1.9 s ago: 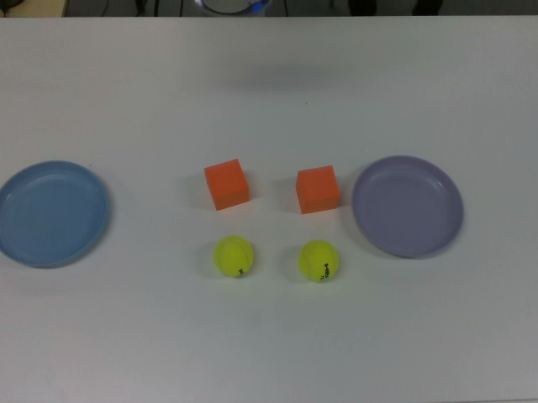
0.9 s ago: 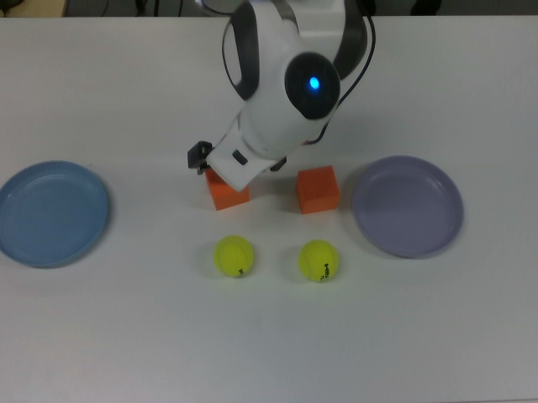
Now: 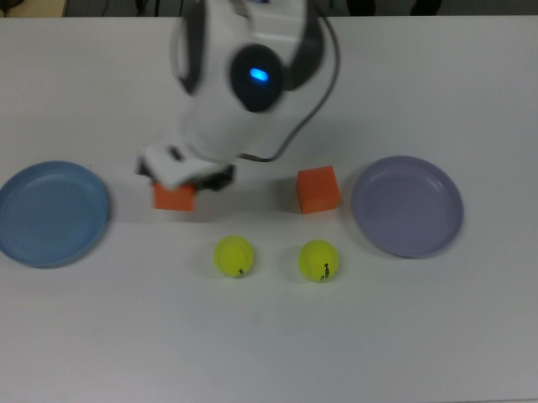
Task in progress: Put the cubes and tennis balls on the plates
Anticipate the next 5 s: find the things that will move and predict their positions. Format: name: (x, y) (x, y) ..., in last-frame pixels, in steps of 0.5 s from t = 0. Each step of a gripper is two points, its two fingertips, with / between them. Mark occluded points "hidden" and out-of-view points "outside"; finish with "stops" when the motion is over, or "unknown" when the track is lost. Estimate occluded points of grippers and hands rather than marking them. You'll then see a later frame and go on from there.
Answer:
orange cube: (175, 187) (55, 211) (65, 218) stops
orange cube: (318, 190) (318, 190) (318, 190) (318, 190) (318, 190) (317, 190) (315, 192) (264, 200) (144, 184) (74, 170) (59, 170)
gripper: (145, 178)/(182, 187) (33, 195)/(70, 209) (26, 195)/(80, 215) (149, 182)/(206, 192) (263, 162)/(312, 163) (304, 164)/(347, 162) (284, 192)/(325, 189) (259, 199)/(292, 200) (88, 172)/(125, 184) (51, 154)/(86, 168) (27, 148)/(77, 167)

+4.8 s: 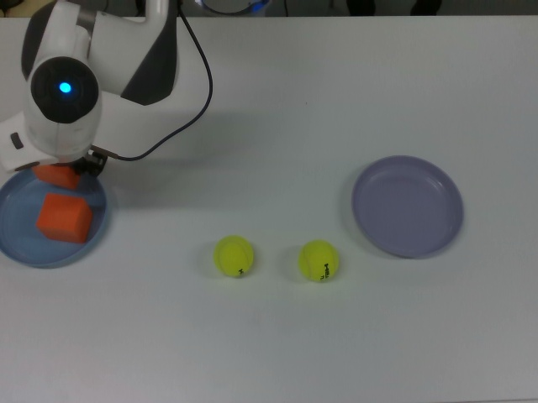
orange cube: (60, 166) (57, 178) stops
yellow tennis ball: (234, 256) (234, 256) (234, 256) (234, 256) (233, 258) (312, 231) (371, 205) (372, 219) (375, 223) stops
yellow tennis ball: (319, 260) (319, 260) (319, 260) (319, 260) (319, 260) (319, 260) (319, 260) (319, 260) (319, 260) (318, 261) (332, 257)
gripper: (38, 150)/(76, 166) (53, 159)/(109, 175) (202, 218)/(255, 216) (208, 252)/(256, 248) (210, 256)/(244, 253) (310, 238)/(345, 232) (341, 195)/(376, 192) (331, 200)/(376, 198) (281, 246)/(329, 245) (290, 264)/(335, 260) (292, 273)/(326, 271)

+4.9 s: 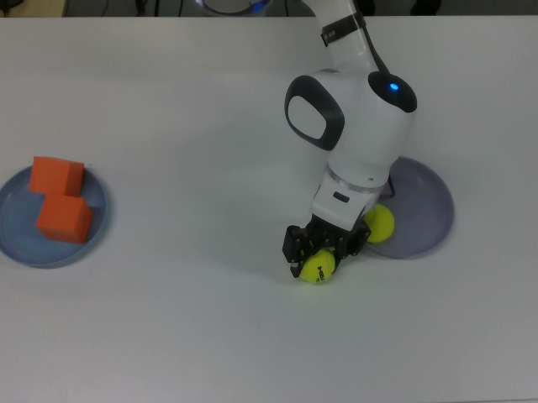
yellow tennis ball: (316, 264) (392, 231) (397, 167) (379, 181) (367, 187) stops
gripper: (291, 273)/(324, 270) (362, 244)/(400, 240) (370, 176)/(401, 174) (342, 189)/(374, 188) (346, 177)/(394, 178) (233, 125)/(298, 135) (67, 20)/(140, 24) (33, 10)/(107, 20) outside/(73, 6) outside outside

